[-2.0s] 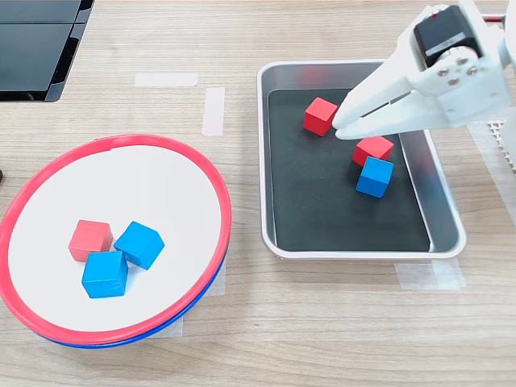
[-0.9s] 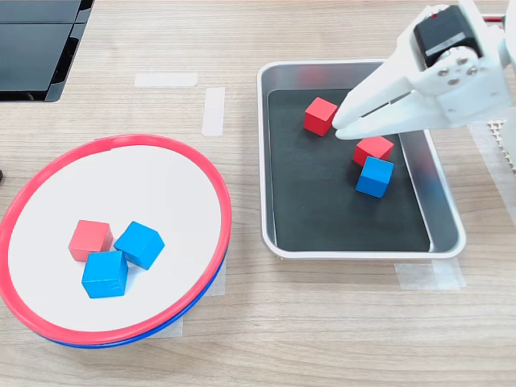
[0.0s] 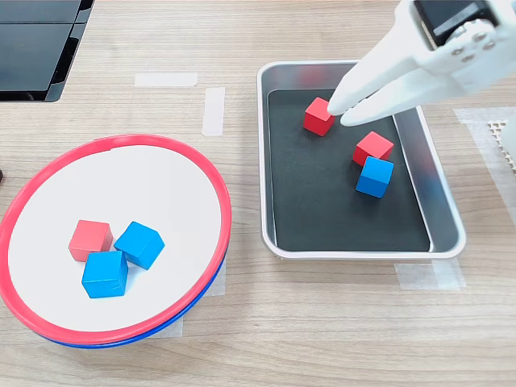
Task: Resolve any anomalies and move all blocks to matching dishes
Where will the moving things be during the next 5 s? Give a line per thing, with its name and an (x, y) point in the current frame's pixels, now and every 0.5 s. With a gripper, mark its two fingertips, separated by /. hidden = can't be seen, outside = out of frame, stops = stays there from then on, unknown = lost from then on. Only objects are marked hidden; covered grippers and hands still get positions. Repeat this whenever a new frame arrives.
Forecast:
red-rimmed white bowl: (115, 239) (115, 239) (111, 238) (104, 237) (98, 228) (92, 210) (87, 191) (87, 88) (125, 64) (139, 63) (136, 75)
red cube: (90, 241) (90, 241) (87, 240) (82, 238) (76, 231) (70, 217) (64, 203) (55, 100) (105, 74) (123, 72) (120, 85)
blue cube: (105, 274) (105, 274) (102, 273) (96, 271) (90, 265) (84, 253) (78, 240) (62, 134) (109, 102) (125, 97) (122, 110)
blue cube: (139, 245) (139, 245) (136, 243) (131, 240) (125, 232) (119, 217) (114, 202) (101, 110) (136, 84) (149, 82) (147, 96)
gripper: (331, 116)/(329, 107) (237, 161)/(229, 140) (204, 196)/(201, 190) (189, 218)/(183, 205) (178, 225)/(177, 224) (163, 198)/(163, 198) (170, 152)/(170, 151) (168, 45)/(168, 44) (194, 54)/(194, 54) (183, 68)/(183, 68) (189, 86)/(189, 86)

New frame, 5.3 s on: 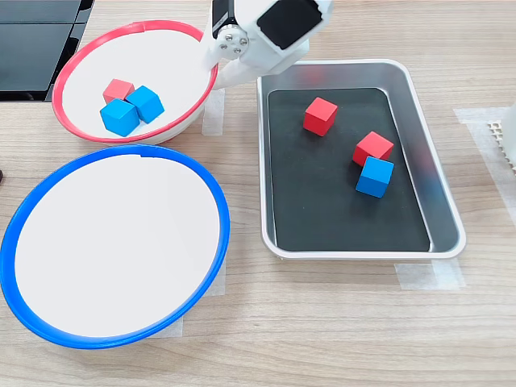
red-rimmed white bowl: (135, 83) (143, 86) (162, 83) (155, 82) (149, 81) (145, 81) (150, 84) stops
red cube: (119, 94) (123, 94) (144, 92) (139, 94) (135, 97) (131, 99) (135, 99) stops
blue cube: (119, 118) (123, 117) (146, 115) (145, 117) stops
blue cube: (145, 104) (149, 106) (170, 102) (166, 102) (163, 101) (160, 101) (163, 104) stops
red cube: (320, 116) (320, 116) (320, 116) (320, 116) (320, 116) (320, 116) (320, 116) (315, 112) (302, 103) (289, 93) (230, 89)
gripper: (194, 89)/(194, 89) (208, 88)/(208, 88) (246, 75)/(242, 60) (240, 76)/(237, 61) (213, 92)/(213, 91) (187, 89)/(187, 89) (214, 89)/(209, 71) (271, 70)/(258, 46) (322, 98)/(300, 78) (320, 115)/(319, 114) (203, 79)/(202, 77)

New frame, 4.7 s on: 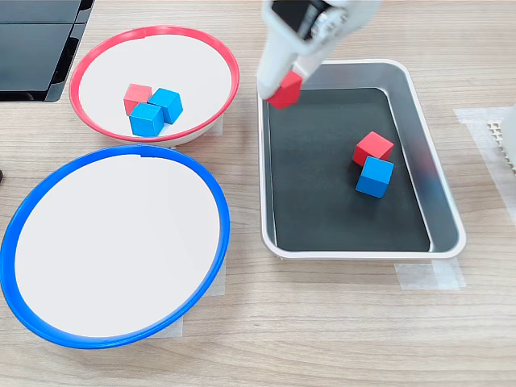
blue cube: (147, 120) (147, 120) (147, 120) (145, 119) (132, 106) (109, 96) (135, 234) (107, 278) stops
red cube: (284, 90) (193, 89) (190, 94) (190, 93) (190, 93) (190, 92) hidden hidden (190, 92) stops
gripper: (287, 99)/(286, 98) (195, 98)/(194, 96) (172, 93)/(166, 75) (151, 115)/(152, 94) (140, 117)/(140, 113) (95, 69)/(95, 67) (153, 216)/(146, 196) (230, 165)/(205, 130) (362, 143)/(330, 126) (379, 146)/(347, 133) (399, 159)/(365, 147)

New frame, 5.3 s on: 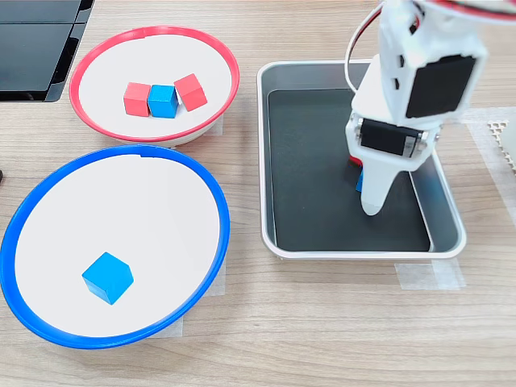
red cube: (368, 149) hidden (365, 148) (365, 148) (365, 148) (365, 148) (337, 127) (237, 80) (169, 46) (164, 68) (160, 86)
blue cube: (373, 177) (344, 170) (175, 188) (147, 235) (136, 253) stops
gripper: (386, 177)/(355, 164) (358, 179)/(356, 179) (181, 197)/(180, 196) (162, 224)/(146, 198) (297, 115)/(273, 92) (363, 127)/(335, 111) (359, 150)/(358, 148) (203, 79)/(202, 78) (163, 53)/(162, 52) (159, 55)/(146, 32) (170, 98)/(156, 84)

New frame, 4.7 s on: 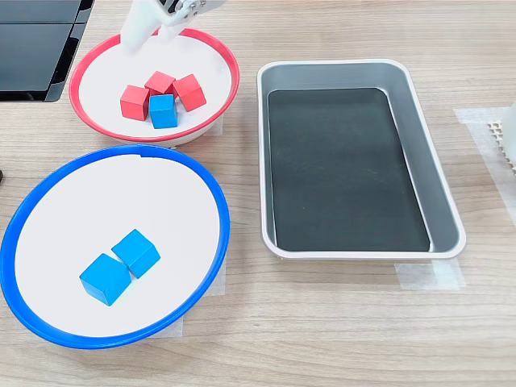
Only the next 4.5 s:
blue cube: (163, 111) (163, 111) (163, 111) (162, 110) (138, 75) (106, 134) (127, 237) stops
red cube: (189, 92) (189, 92) (199, 85) hidden (172, 103) hidden hidden (172, 103) stops
blue cube: (136, 253) (136, 253) (136, 253) (136, 253) (136, 253) (136, 253) (152, 260) stops
gripper: (154, 55)/(139, 35) (178, 111)/(161, 98) (181, 103)/(158, 88) (177, 116)/(157, 103) (155, 104)/(154, 103) (95, 139)/(93, 135) (108, 181)/(90, 147) (255, 76)/(255, 76) (321, 105)/(321, 105) (331, 122)/(331, 122)

